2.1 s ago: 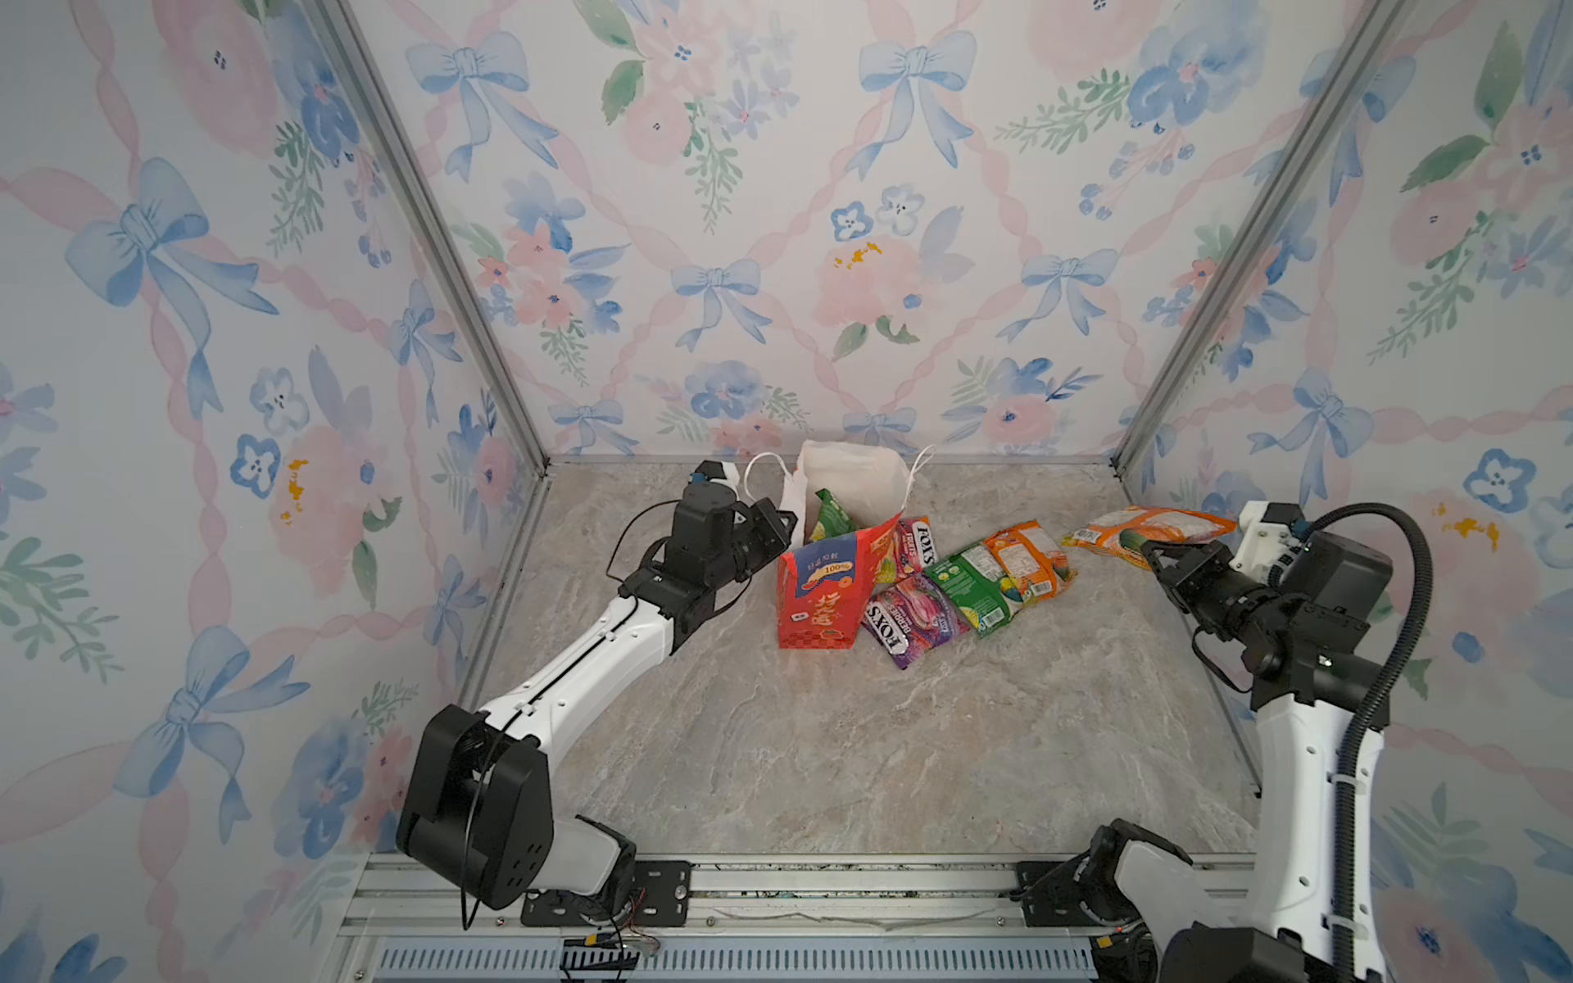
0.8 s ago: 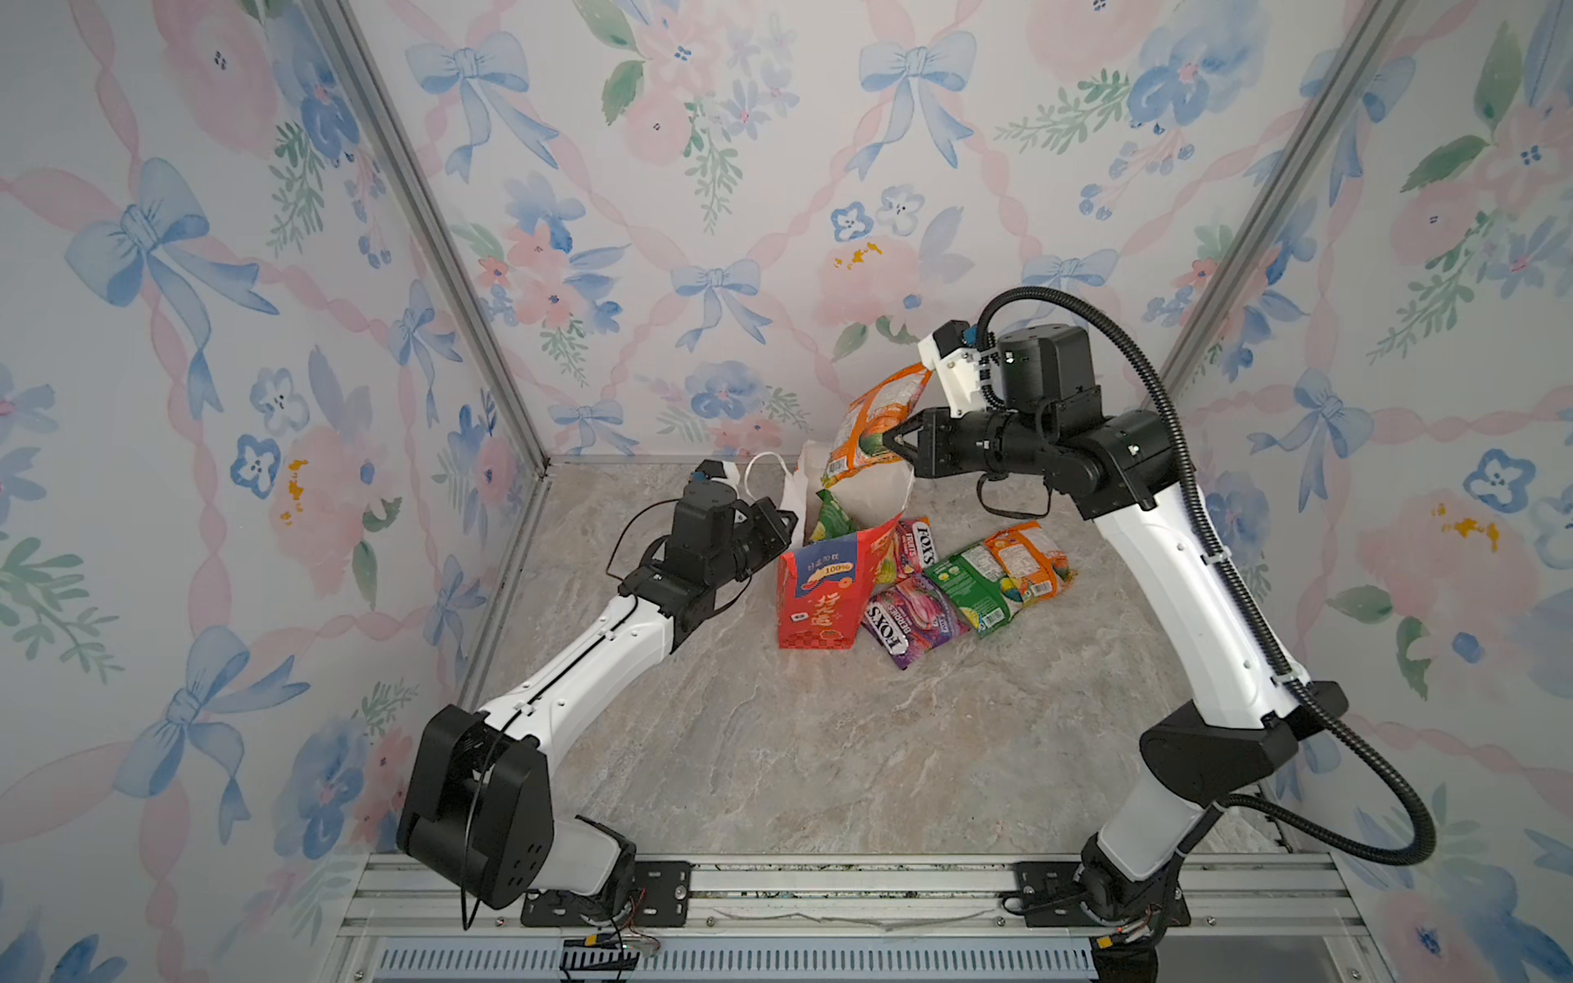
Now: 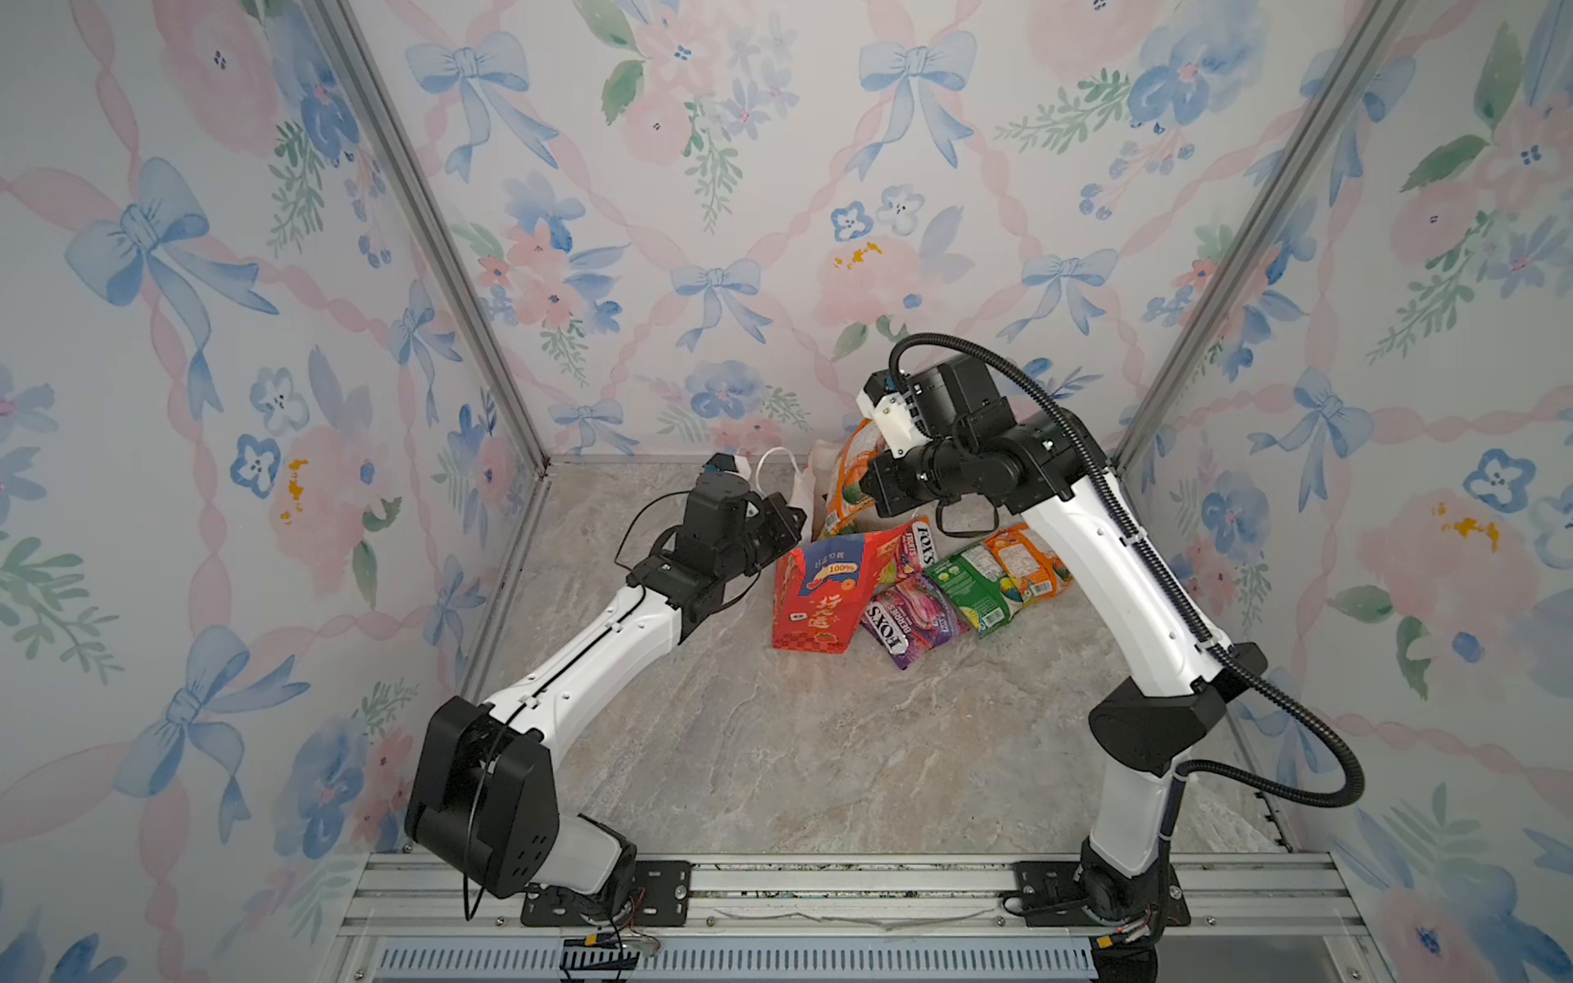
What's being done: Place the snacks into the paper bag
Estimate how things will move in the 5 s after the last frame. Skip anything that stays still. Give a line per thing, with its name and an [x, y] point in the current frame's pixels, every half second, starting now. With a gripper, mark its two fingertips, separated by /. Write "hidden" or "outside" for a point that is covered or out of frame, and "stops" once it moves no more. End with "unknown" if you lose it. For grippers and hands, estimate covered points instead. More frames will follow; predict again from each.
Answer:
orange Fox's candy pouch: [858, 479] [853, 494] [848, 511] [843, 521] [836, 535] [835, 537] [838, 532] [836, 531] stops
robot's right gripper: [864, 484]/[867, 483] [864, 501]/[868, 500] [856, 520]/[859, 518] [851, 539]/[855, 537] [843, 561]/[846, 558] [842, 557]/[858, 546] [847, 558]/[879, 538] [924, 519]/[963, 511] [952, 522]/[983, 529] [953, 510]/[979, 520] [951, 528]/[977, 539]

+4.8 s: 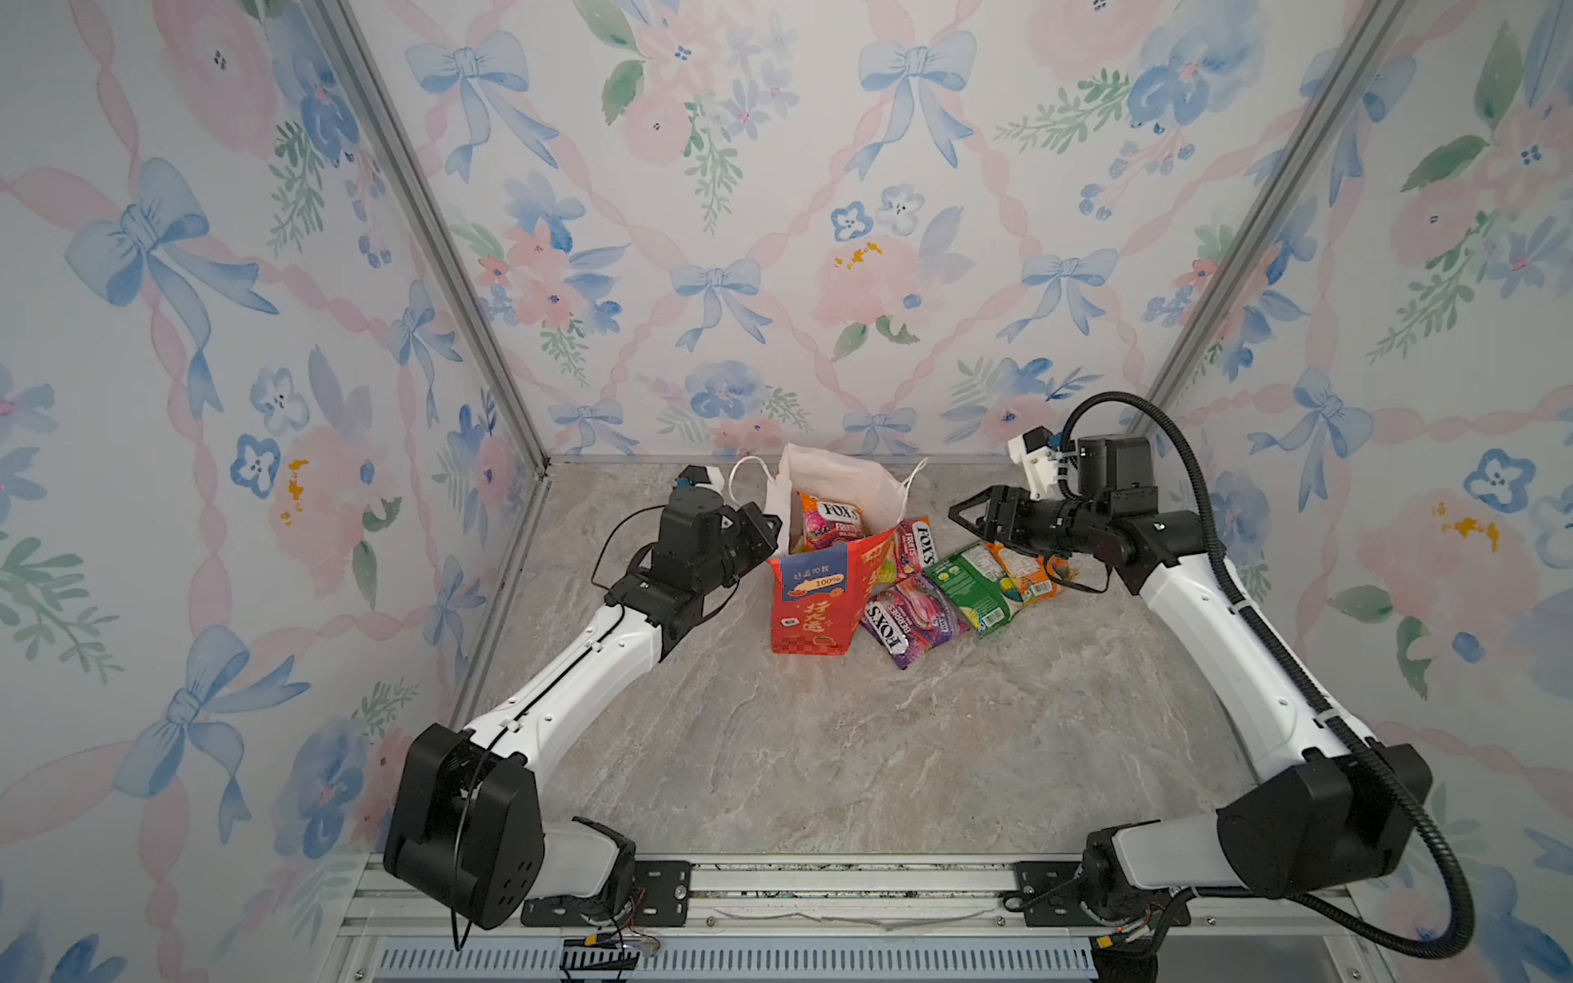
robot's right gripper: [952, 512]/[978, 522] [944, 574]/[970, 588] [946, 592]/[972, 613] [961, 590]/[992, 609] [959, 590]/[1002, 577] [961, 599]/[1002, 577] [956, 614]/[995, 588] [962, 618]/[998, 589] [967, 612]/[997, 583] [973, 606]/[987, 592] [977, 598]/[980, 595]

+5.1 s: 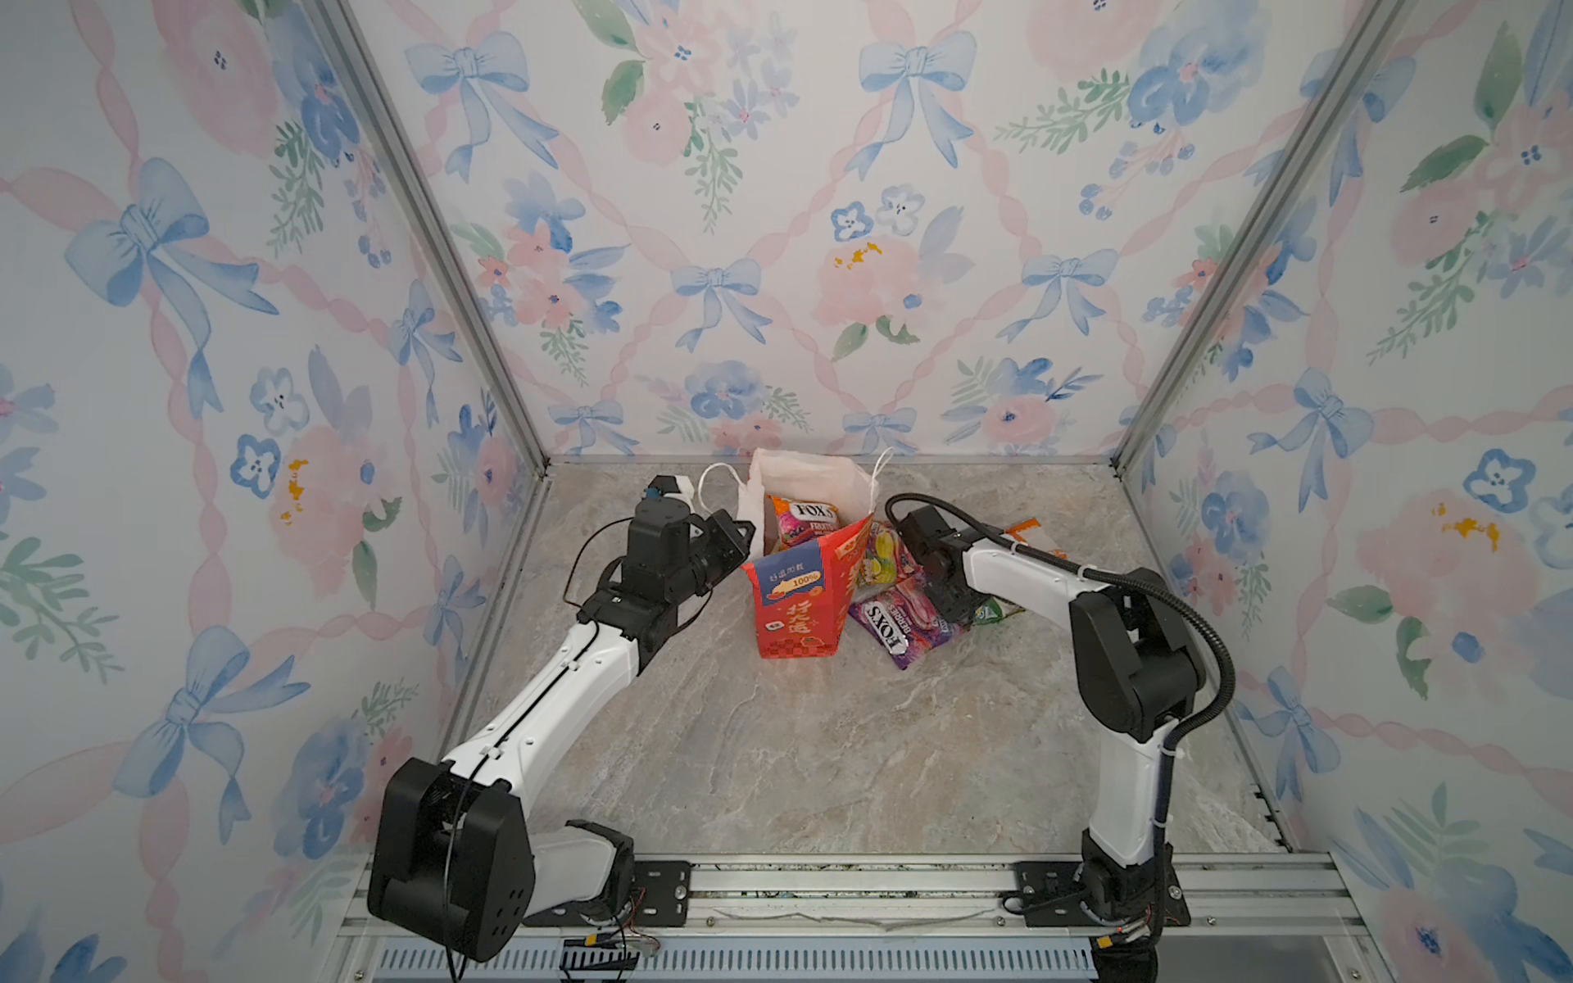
green Fox's candy pouch: [981, 585] [991, 550] [973, 420] [889, 429] [835, 444] [844, 474] [850, 494] [836, 516] stops
robot's left gripper: [753, 527]/[753, 527] [754, 527]/[754, 527] [756, 526]/[756, 526] [769, 522]/[769, 522] stops
robot's right gripper: [975, 596]/[978, 593] [988, 565]/[992, 565] [969, 440]/[971, 442] [847, 402]/[849, 402] [837, 462]/[841, 463] [843, 492]/[847, 493] [848, 509]/[852, 509] [826, 532]/[832, 532] [815, 522]/[843, 527] [834, 499]/[854, 504] [854, 495]/[877, 497]

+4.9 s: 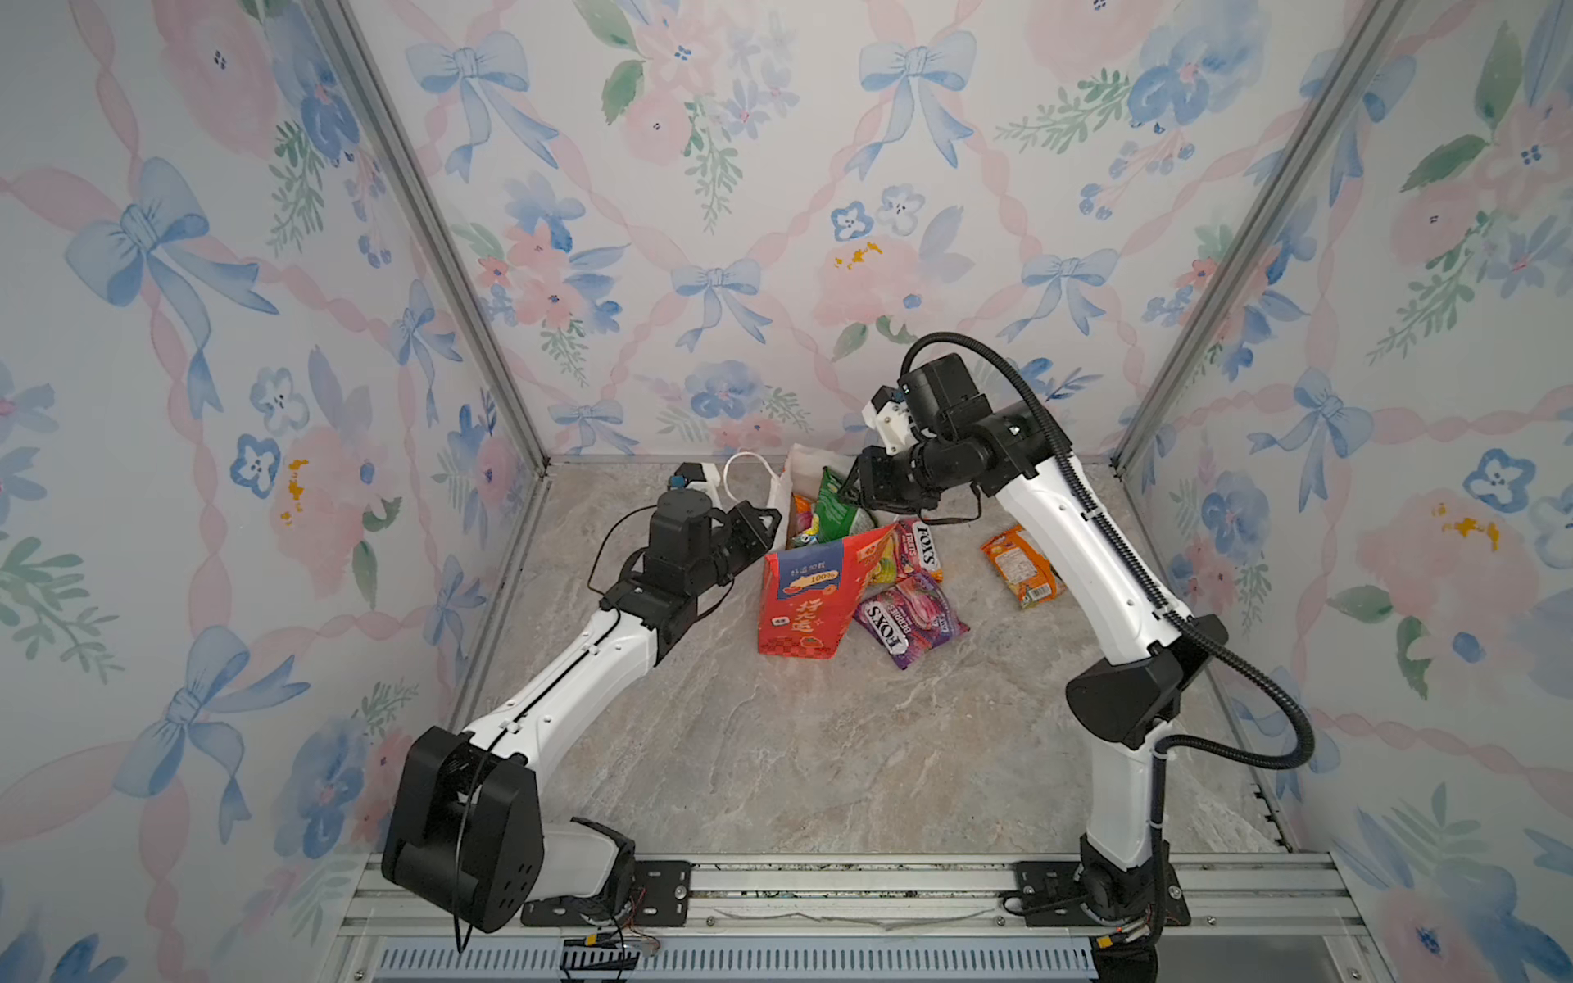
orange Fox's candy pouch: [816, 536] [790, 542] stops
green Fox's candy pouch: [836, 523] [805, 530] [786, 533] [786, 533] [786, 533] [786, 533] [790, 533] [799, 533] stops
red paper bag with white handles: [818, 550] [792, 560] [777, 565] [777, 565] [777, 565] [778, 564] [782, 562] [789, 561] stops
robot's left gripper: [778, 516]/[779, 515] [729, 525]/[730, 523] [708, 533]/[710, 531] [708, 533]/[710, 531] [708, 533]/[710, 531] [709, 533]/[710, 531] [729, 519]/[730, 517] [749, 513]/[751, 511] stops
robot's right gripper: [840, 496]/[861, 499] [961, 510]/[987, 514] [915, 527]/[940, 533] [866, 498]/[885, 506] [848, 493]/[870, 505] [820, 484]/[845, 498] [814, 460]/[838, 469] [827, 459]/[849, 464] [875, 460]/[895, 459] [864, 512]/[888, 515] [844, 503]/[866, 508]

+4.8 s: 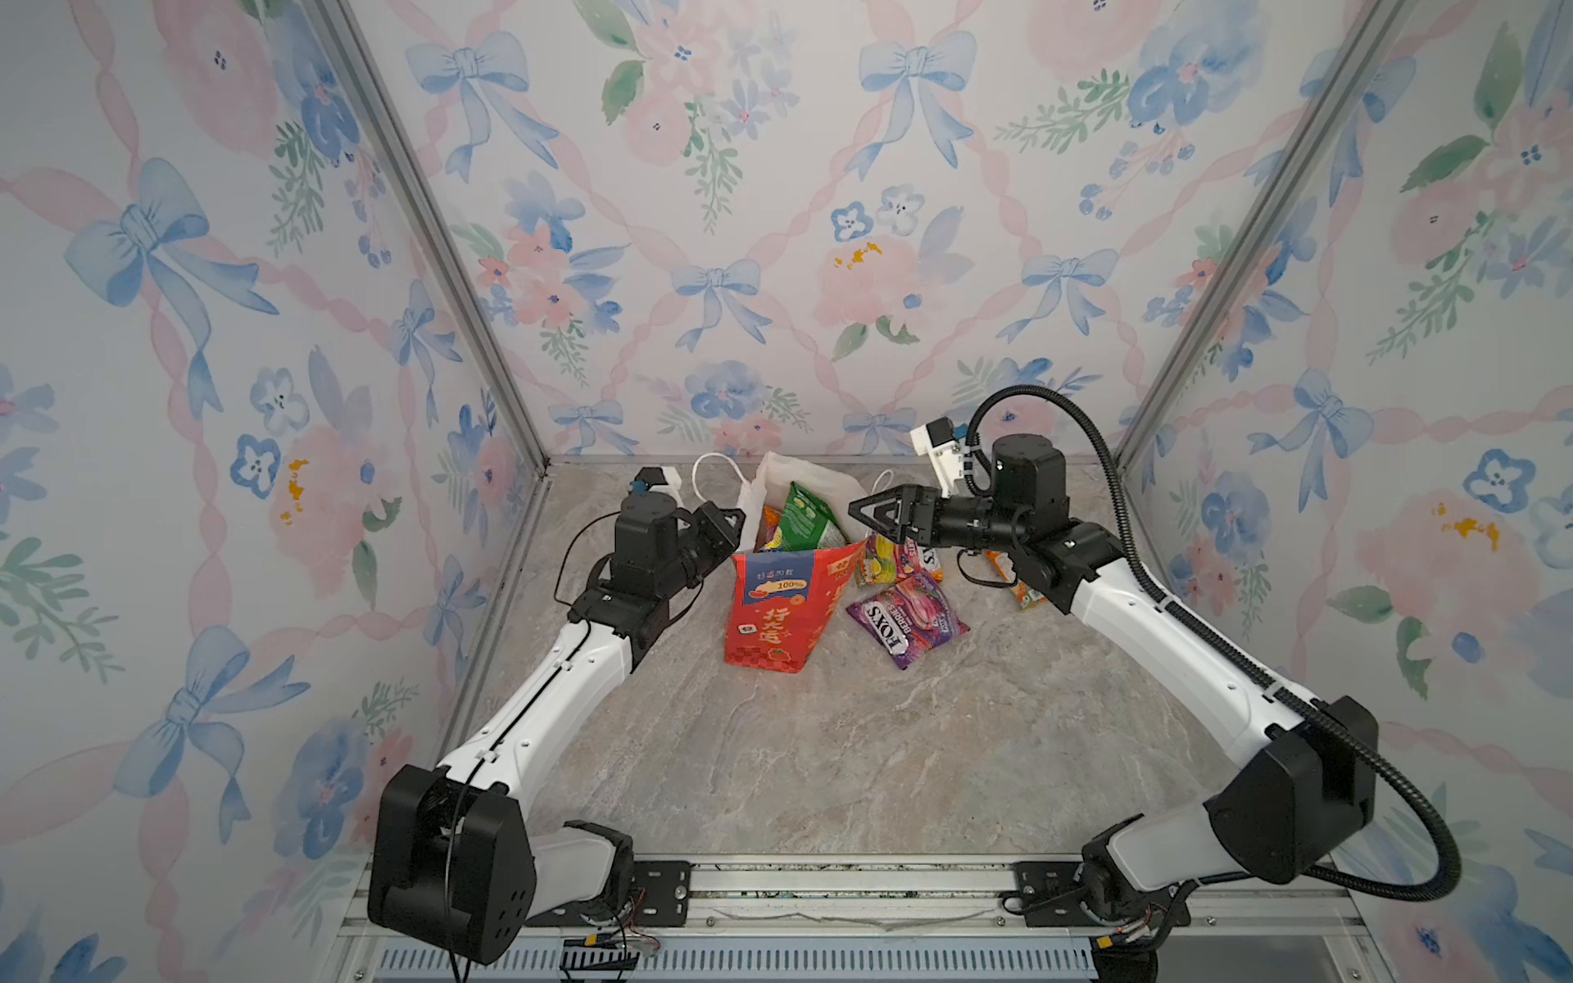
robot's right gripper: [850, 509]/[874, 513] [834, 480]/[850, 488] [815, 434]/[826, 446] [809, 437]/[820, 446] [801, 470]/[813, 479] [796, 448]/[808, 456] [795, 463]/[808, 472] [843, 501]/[864, 508] [922, 565]/[953, 565] [942, 614]/[981, 638] [947, 624]/[984, 654]

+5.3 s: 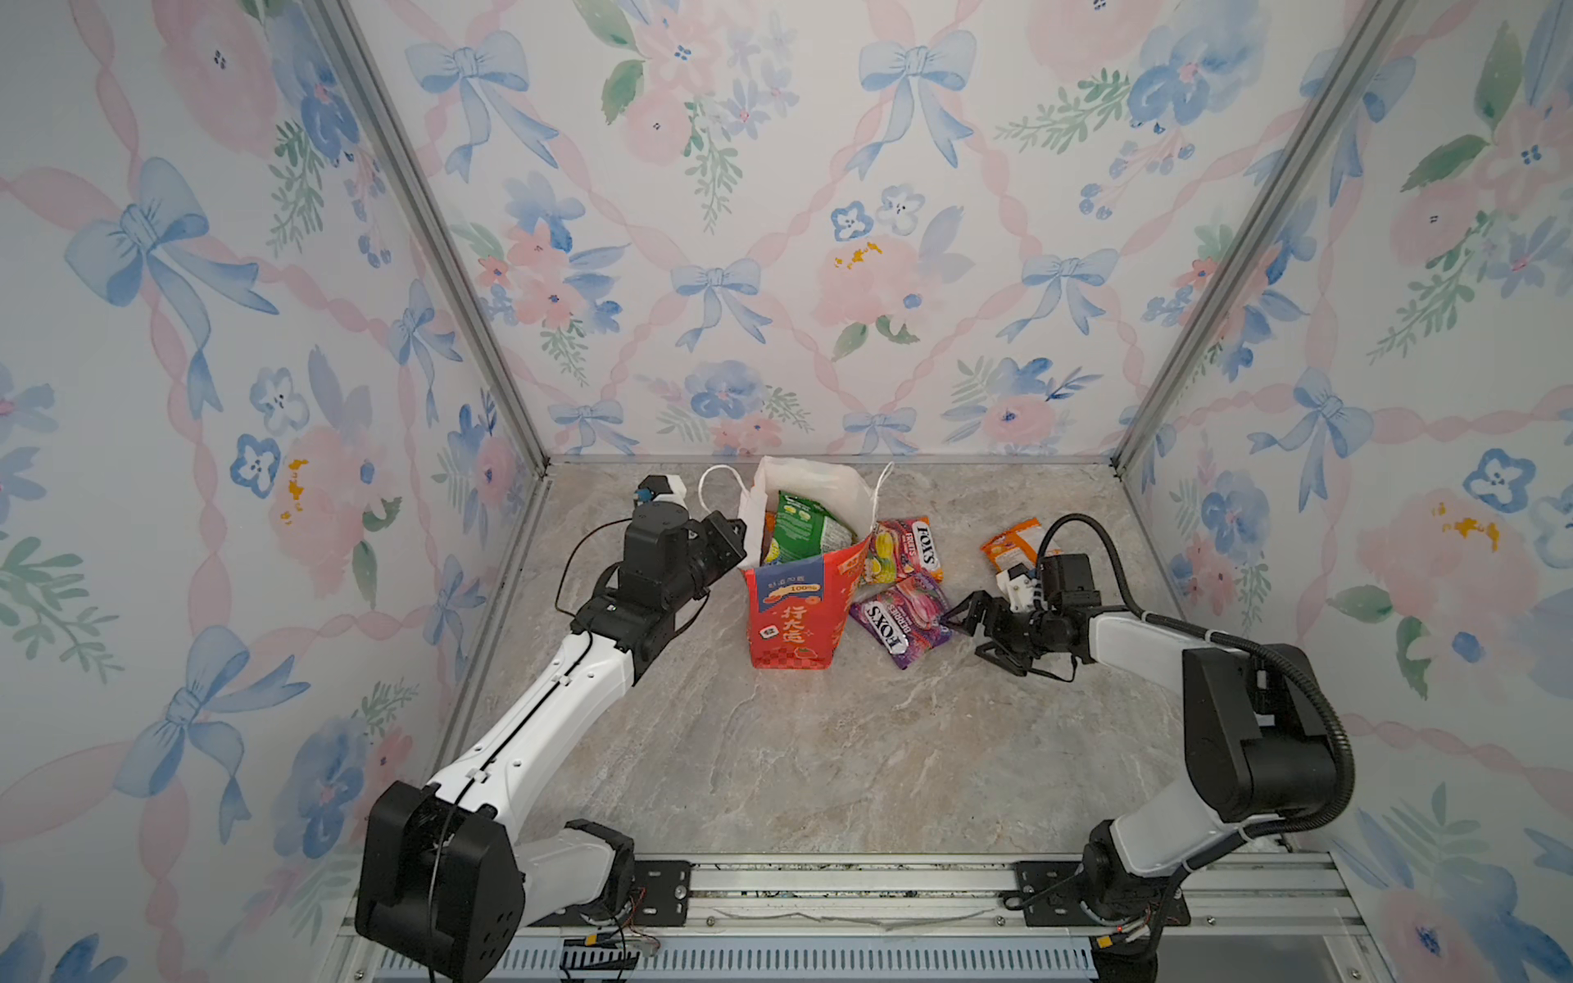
purple Fox's candy pouch: [907, 619] [903, 619] [896, 617] [892, 617] [892, 617] [894, 611] [906, 584] [917, 557] [957, 490] [935, 452] [875, 445]
robot's right gripper: [943, 621]/[977, 651] [926, 602]/[953, 632] [916, 592]/[938, 619] [921, 601]/[935, 617] [926, 613]/[933, 621] [929, 618]/[930, 619] [932, 597]/[933, 598] [948, 548]/[947, 550] [988, 460]/[987, 461] [969, 426]/[969, 427] [888, 409]/[889, 410]

